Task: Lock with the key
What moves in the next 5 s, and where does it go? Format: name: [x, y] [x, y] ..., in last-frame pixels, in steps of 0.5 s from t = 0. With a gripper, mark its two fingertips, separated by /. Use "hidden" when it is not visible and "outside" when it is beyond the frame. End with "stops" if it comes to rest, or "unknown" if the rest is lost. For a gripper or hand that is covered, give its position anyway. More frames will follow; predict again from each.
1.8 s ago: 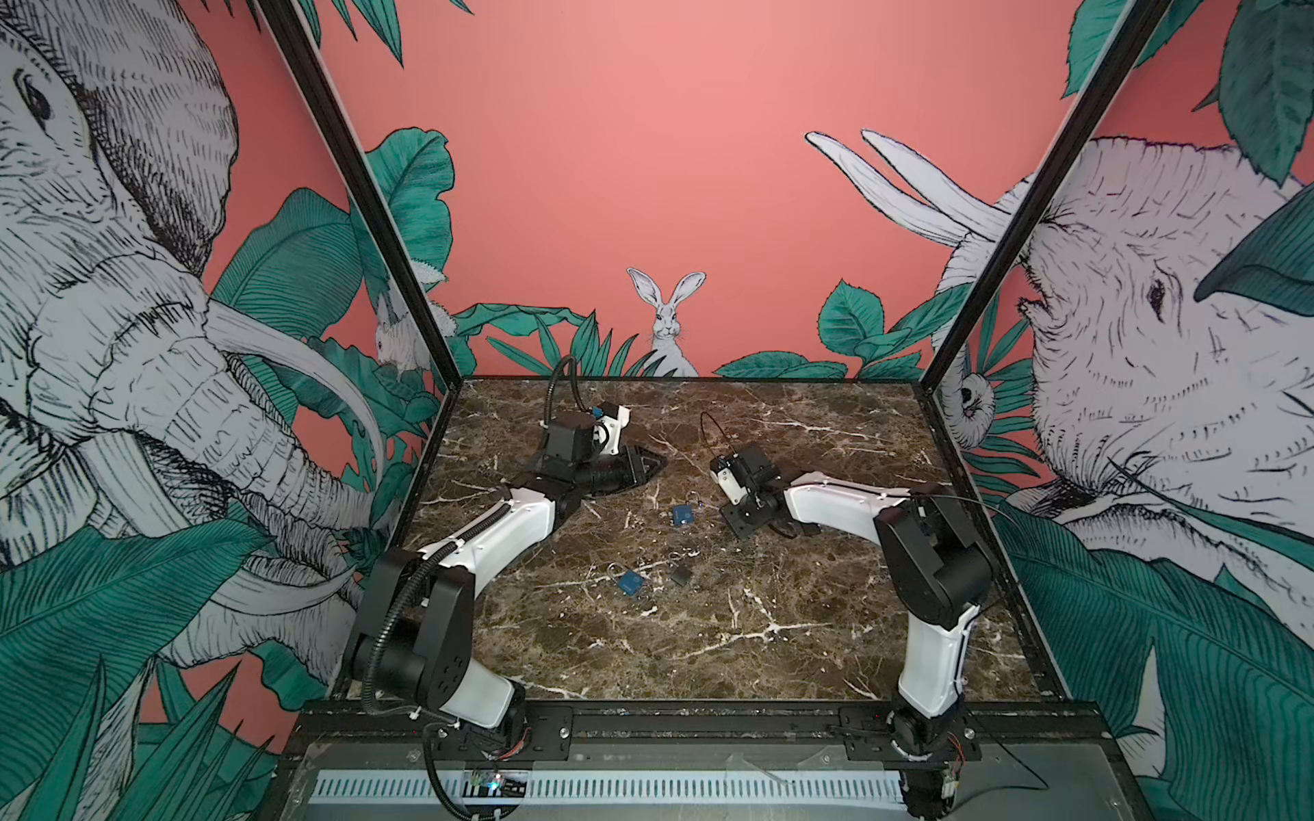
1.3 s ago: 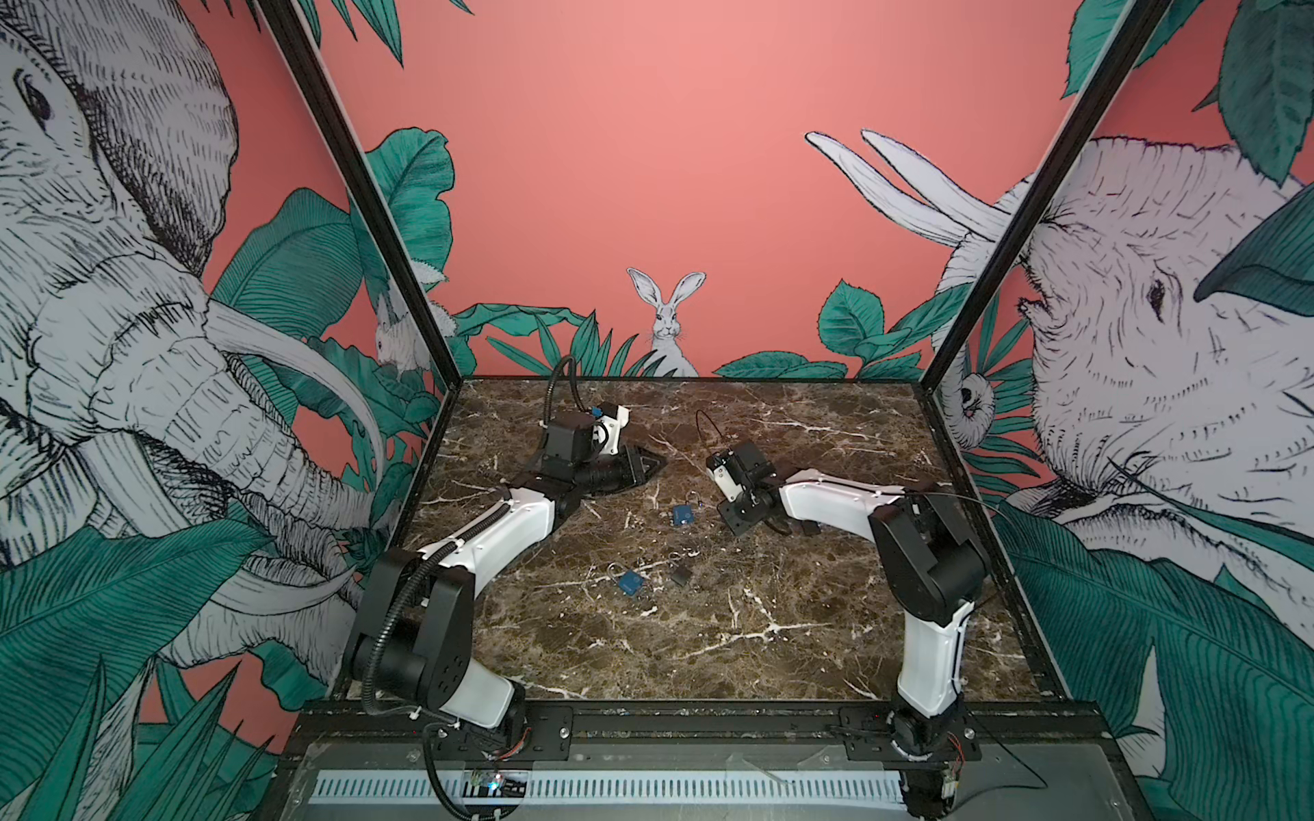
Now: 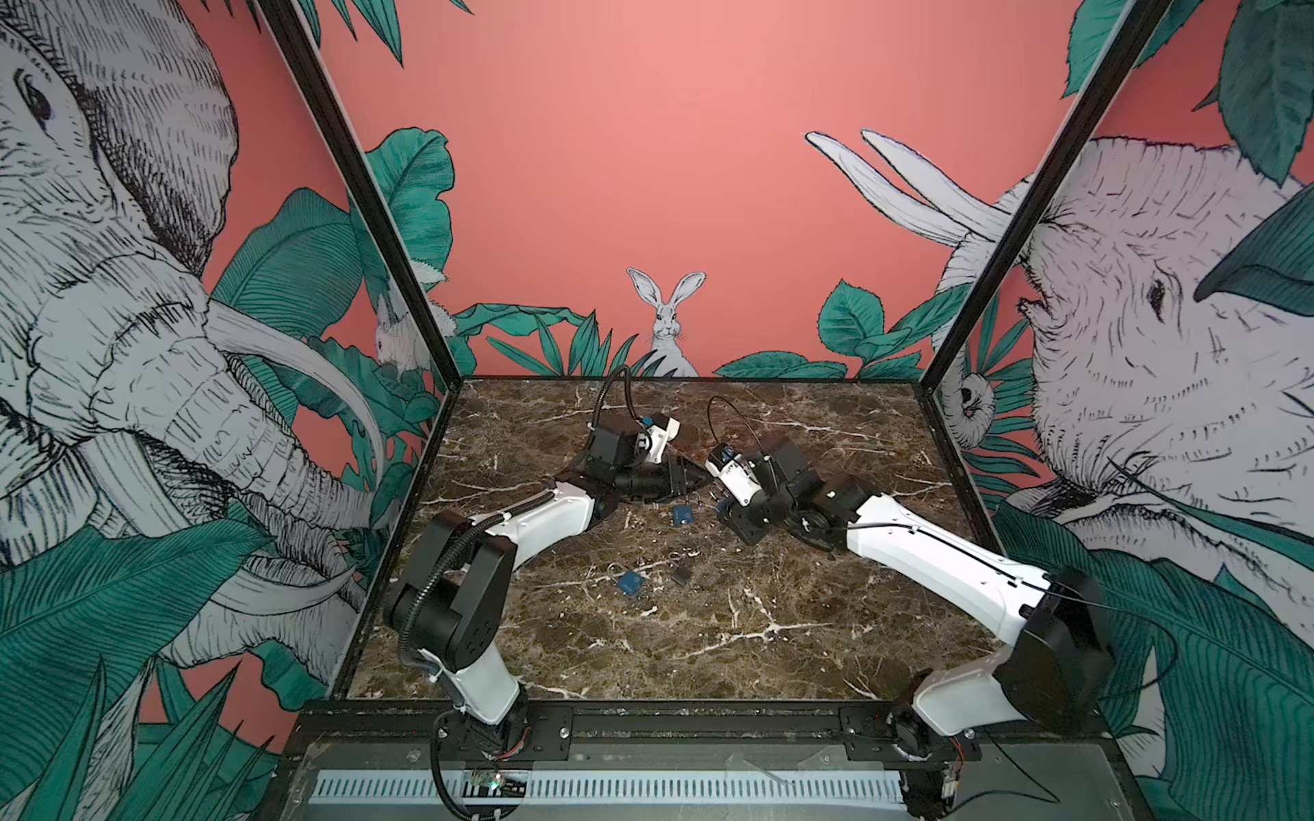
robot's left gripper: [702, 483]/[712, 479] [706, 485]/[716, 480] [699, 491]/[710, 486] [709, 488]/[720, 482] [712, 494]/[723, 488] [718, 484]/[727, 477] [720, 485]/[727, 480] [724, 486]/[725, 485] [727, 475]/[728, 474] [731, 439]/[732, 438] [735, 435]/[736, 434]
robot's right gripper: [719, 516]/[734, 504] [717, 513]/[732, 501] [721, 513]/[735, 501] [720, 515]/[734, 503] [716, 513]/[730, 500] [711, 518]/[725, 505] [710, 515]/[724, 501] [711, 516]/[725, 502] [718, 507]/[737, 494] [762, 464]/[770, 465] [757, 464]/[766, 461]

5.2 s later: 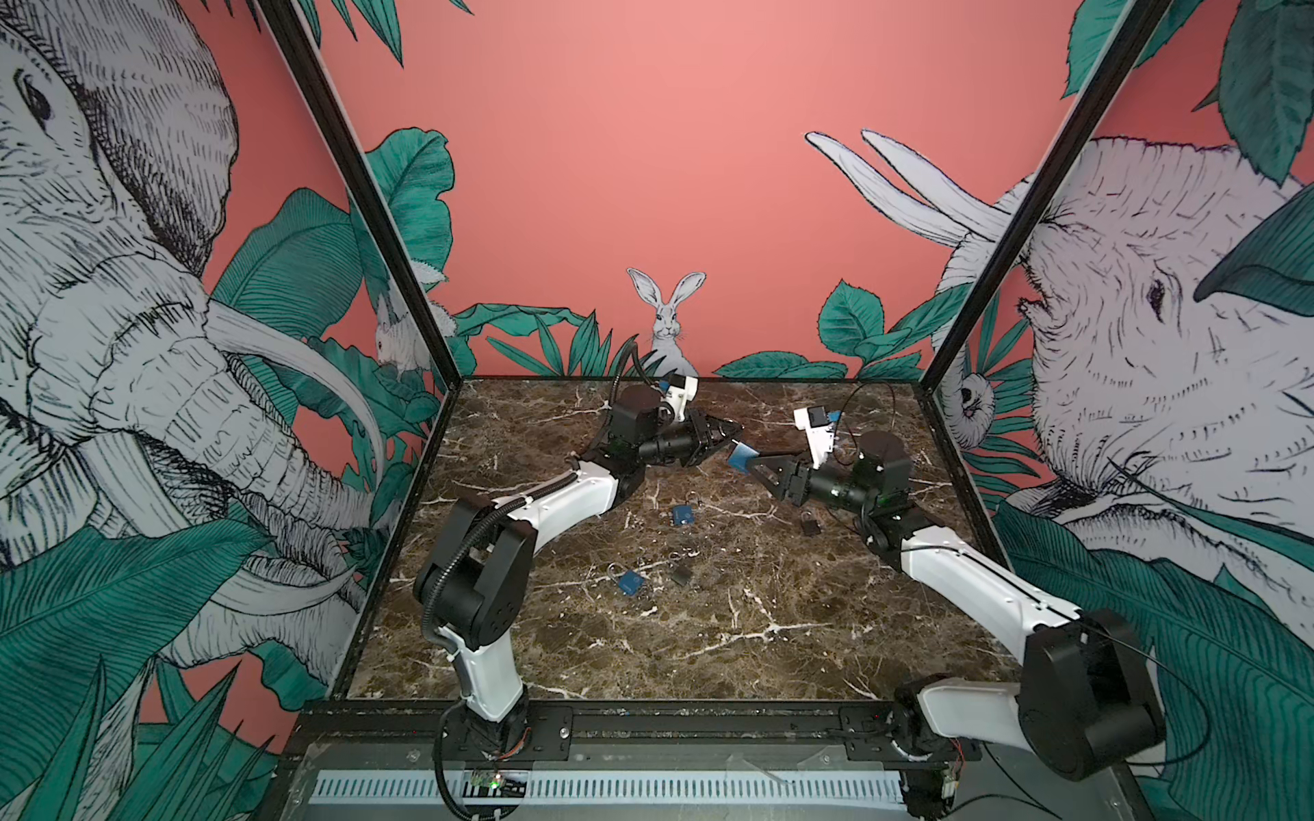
robot's left gripper: [740, 430]/[741, 429] [741, 422]/[742, 421] [739, 420]/[740, 418] [725, 420]/[734, 411] [685, 407]/[697, 407] [699, 434]/[709, 437] [695, 444]/[704, 445] [700, 436]/[708, 437] stops
robot's right gripper: [748, 463]/[758, 458] [741, 449]/[747, 445] [736, 449]/[739, 447] [740, 455]/[743, 454] [743, 478]/[747, 476] [736, 478]/[739, 476] [732, 472]/[734, 470] [726, 467]/[728, 465] stops

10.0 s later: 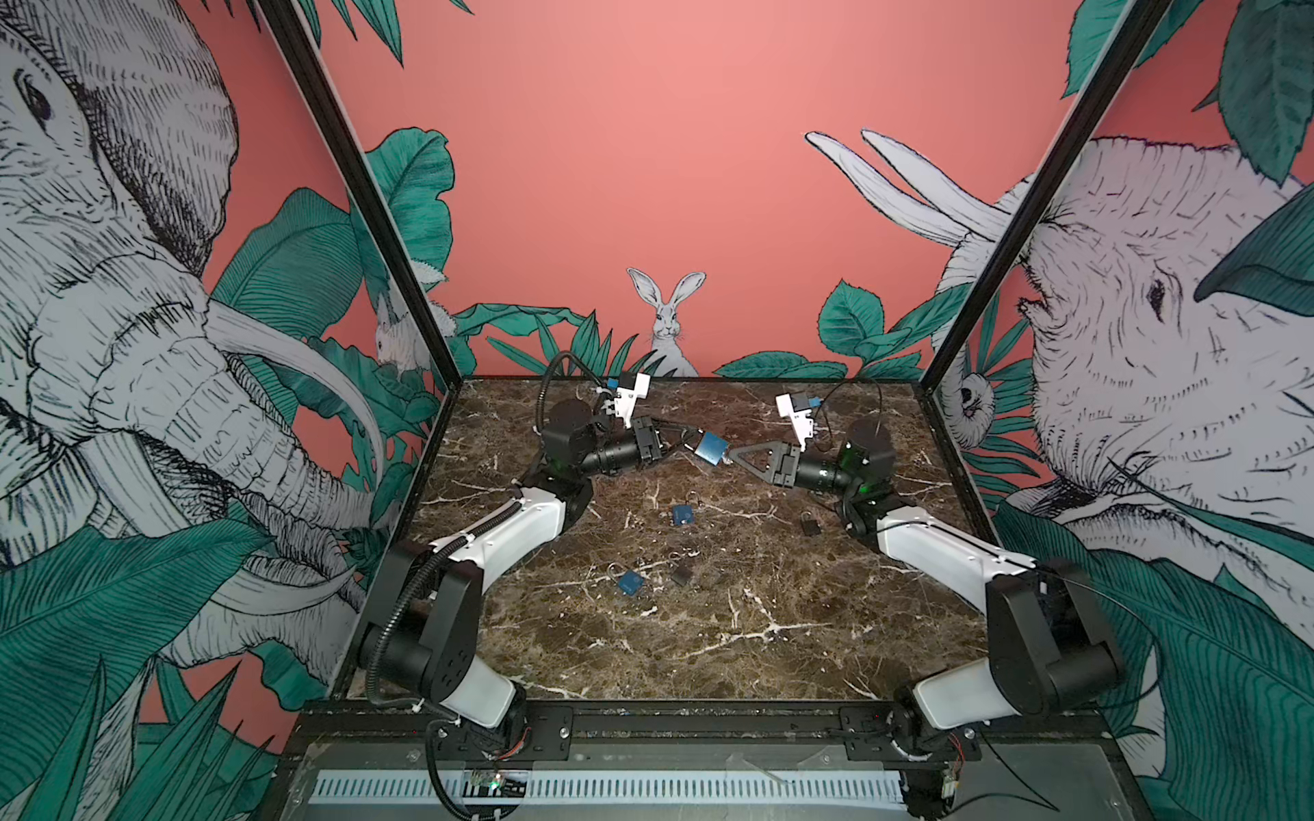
blue padlock: [706, 445] [706, 439] [699, 434] [676, 420] [712, 458] [747, 497] stops
robot's left gripper: [695, 431]/[696, 431] [695, 426]/[696, 425] [690, 423]/[690, 422] [658, 406]/[659, 405] [710, 460]/[712, 460] [748, 479]/[750, 478] [759, 475]/[760, 475] [759, 479]/[761, 479] [756, 477]/[765, 474] [742, 457]/[751, 453] [725, 415]/[734, 412]
robot's right gripper: [730, 454]/[731, 456] [723, 459]/[723, 460] [723, 457]/[723, 457] [738, 454]/[738, 454] [779, 465]/[779, 465] [806, 486]/[806, 486] [801, 488]/[801, 488] [798, 490]/[798, 490] [796, 496]/[797, 496] [795, 501]/[795, 501] [783, 499]/[784, 499]

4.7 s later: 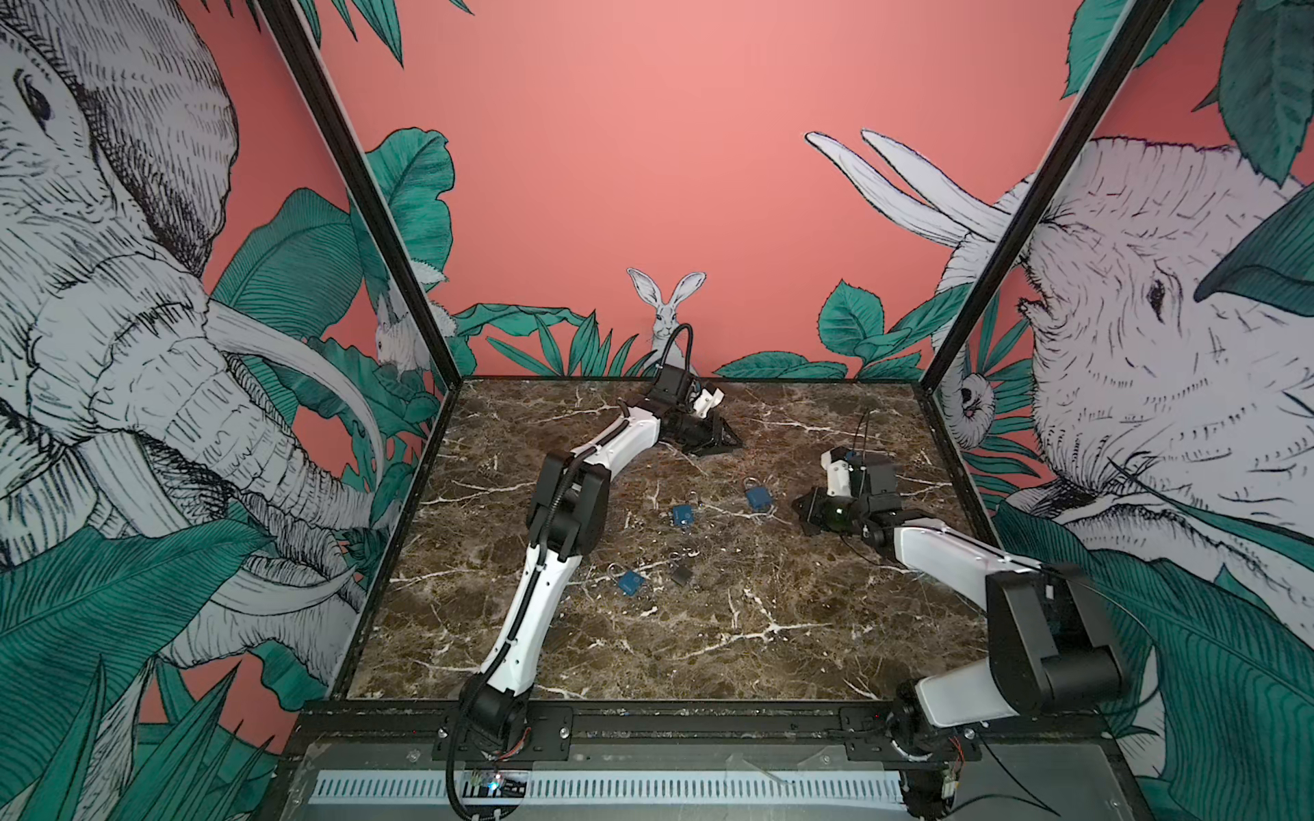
robot's left gripper: [734, 447]/[743, 444] [720, 406]/[728, 403] [705, 425]/[713, 422] [703, 427]/[711, 423] [678, 445]/[687, 443] [610, 474]/[619, 470] [594, 480]/[603, 476] [594, 478]/[603, 473] [595, 481]/[604, 476] [596, 482]/[605, 477] [618, 491]/[626, 486]
robot's right gripper: [794, 504]/[794, 504] [778, 498]/[778, 498] [771, 494]/[773, 495] [768, 492]/[774, 494] [747, 489]/[755, 490] [694, 512]/[713, 508] [669, 514]/[698, 507] [673, 517]/[695, 511] [671, 515]/[690, 510] [676, 516]/[690, 511] [686, 499]/[699, 492]

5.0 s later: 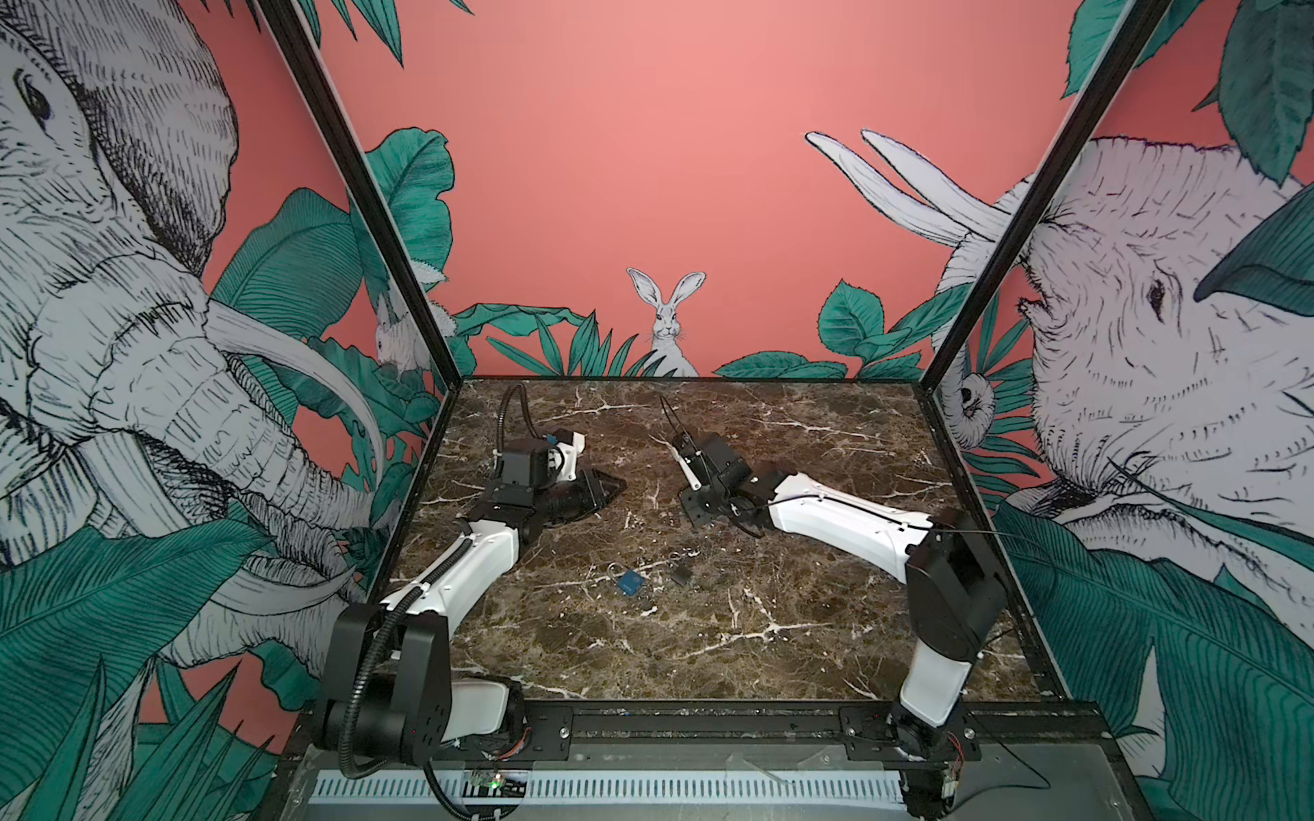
robot's left gripper: [618, 491]/[626, 486] [661, 498]/[670, 493] [684, 484]/[691, 479] [699, 486]/[706, 480] [704, 483]/[710, 477] [708, 485]/[712, 482] [712, 482]/[713, 481] [714, 477]/[715, 476] [711, 456]/[712, 454] [714, 431]/[714, 430] [723, 431]/[724, 430]
robot's right gripper: [686, 499]/[699, 492] [695, 512]/[708, 502] [698, 516]/[711, 505] [697, 516]/[710, 505] [696, 515]/[709, 505] [696, 516]/[708, 506] [696, 516]/[708, 505] [691, 517]/[713, 499] [743, 493]/[764, 485] [734, 483]/[748, 473] [729, 471]/[739, 463]

